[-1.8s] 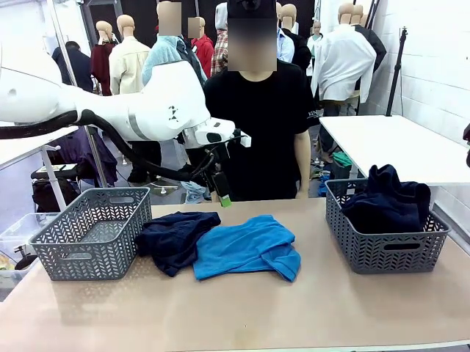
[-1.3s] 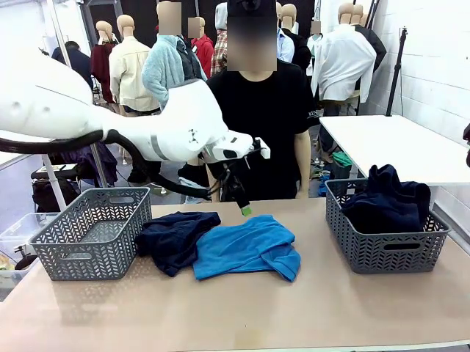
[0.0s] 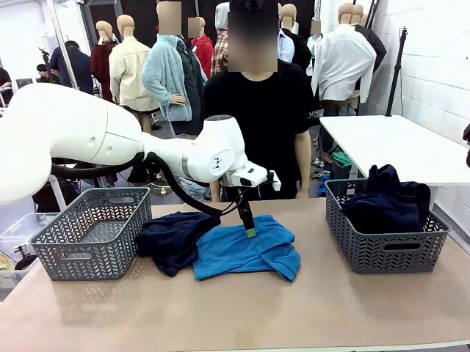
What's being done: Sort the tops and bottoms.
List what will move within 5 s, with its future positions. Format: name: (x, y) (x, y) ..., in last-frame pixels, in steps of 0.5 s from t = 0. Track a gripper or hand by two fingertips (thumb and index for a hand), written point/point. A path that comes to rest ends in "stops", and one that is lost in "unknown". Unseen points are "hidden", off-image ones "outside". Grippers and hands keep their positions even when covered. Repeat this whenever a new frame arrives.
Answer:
bright blue garment: (248, 248) (248, 248) (248, 249) (252, 248) (261, 222) (263, 174) (259, 141) (260, 142) stops
hand on the left: outside outside outside outside outside outside outside (206, 195)/(199, 204) (155, 173)/(146, 186) (124, 161)/(114, 177) (120, 163)/(111, 180)
robot's left gripper: (252, 237)/(247, 220) (251, 246)/(247, 230) (251, 245)/(249, 235) (253, 242)/(252, 238) (267, 218)/(267, 215) (267, 154)/(266, 150) (263, 123)/(263, 118) (265, 131)/(264, 127) stops

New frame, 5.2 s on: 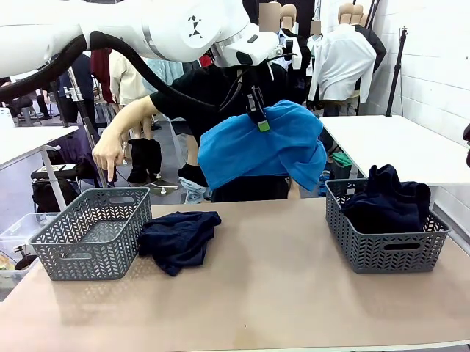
bright blue garment: (262, 144) (262, 144) (245, 136) (163, 111) (98, 157) (101, 172) (94, 179) (81, 194) (79, 212) (91, 223) (93, 234)
hand on the left: (119, 164)/(110, 181) (120, 162)/(110, 178) (127, 158)/(117, 175) (133, 156)/(122, 172) stops
robot's left gripper: (266, 128)/(265, 124) (266, 128)/(265, 124) (255, 123)/(254, 118) (162, 84)/(159, 79) (98, 140)/(93, 137) (102, 154)/(97, 152) (99, 155)/(94, 154) (74, 173)/(68, 172) (91, 195)/(85, 195) (99, 211)/(94, 211) (104, 231)/(99, 232)

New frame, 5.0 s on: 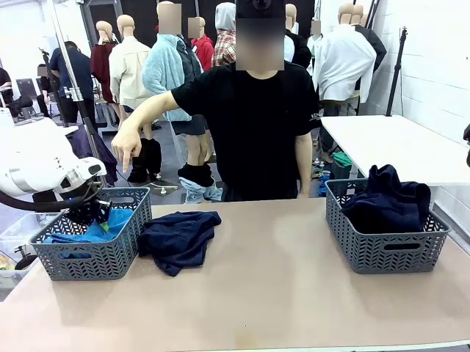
hand on the left: (135, 156)/(124, 172) (135, 156)/(124, 172) (139, 160)/(132, 168) (181, 176)/(175, 183) outside outside outside outside outside outside outside
robot's left gripper: (104, 231)/(99, 232) (108, 224)/(97, 225) (112, 214)/(88, 217) (99, 192)/(69, 192) (78, 157)/(46, 157) (56, 152)/(22, 155) (41, 150)/(6, 155) stops
robot's right gripper: outside outside outside outside outside outside outside (421, 68)/(381, 76) (307, 118)/(287, 134) (298, 121)/(280, 138) (284, 117)/(268, 135)

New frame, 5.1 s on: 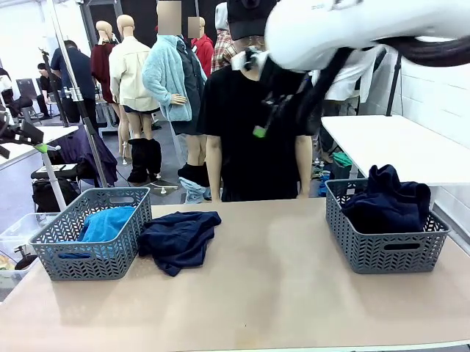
navy garment: (177, 240) (177, 240) (177, 240) (177, 240) (177, 240) (177, 240) (177, 240) (177, 240) (177, 240) (178, 240) (187, 218)
robot's right gripper: (266, 119)/(251, 136) (219, 144)/(208, 159) (194, 181)/(180, 197) (197, 178)/(184, 194) (189, 206)/(177, 222) (180, 223)/(168, 239) (174, 231)/(162, 246) (172, 233)/(161, 247) (167, 239)/(162, 245) (166, 237)/(166, 238) (180, 194)/(179, 194)

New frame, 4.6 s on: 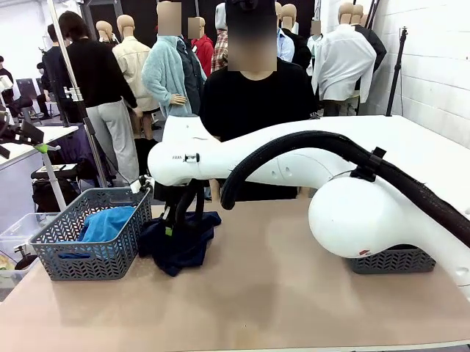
navy garment: (178, 240) (190, 213) (210, 179) (242, 150) (260, 148) (256, 149) (263, 149) (263, 150) (261, 150) (261, 150) (299, 113)
hand on the right: outside outside outside outside outside (347, 120)/(357, 122) (355, 150)/(365, 163) (350, 157)/(363, 173) (346, 157)/(360, 172) (349, 155)/(362, 170) (352, 154)/(364, 170)
robot's right gripper: (168, 233)/(167, 234) (183, 181)/(183, 181) (206, 115)/(205, 116) (244, 76)/(242, 77) (269, 83)/(267, 84) (260, 83)/(259, 83) (262, 82)/(260, 83) (262, 82)/(260, 83) (262, 82)/(260, 83) (262, 82)/(260, 83) (288, 55)/(286, 56)

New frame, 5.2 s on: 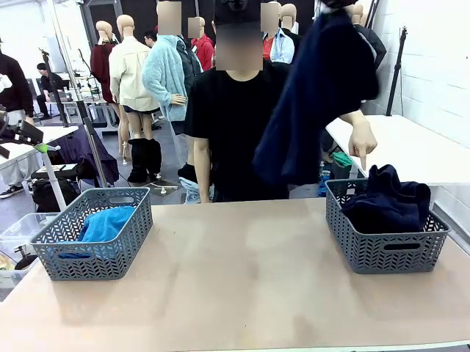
navy garment: (317, 95) (399, 132) (380, 163) (383, 158) (396, 158) (382, 181) (378, 195) stops
robot's right gripper: (328, 30)/(326, 31) (400, 59)/(398, 60) (397, 113)/(395, 113) (400, 105)/(397, 105) (420, 105)/(418, 105) (391, 151)/(389, 150) (376, 186)/(374, 186) (368, 206)/(367, 206) (376, 189)/(372, 189) (386, 185)/(363, 184) (396, 169)/(361, 169)

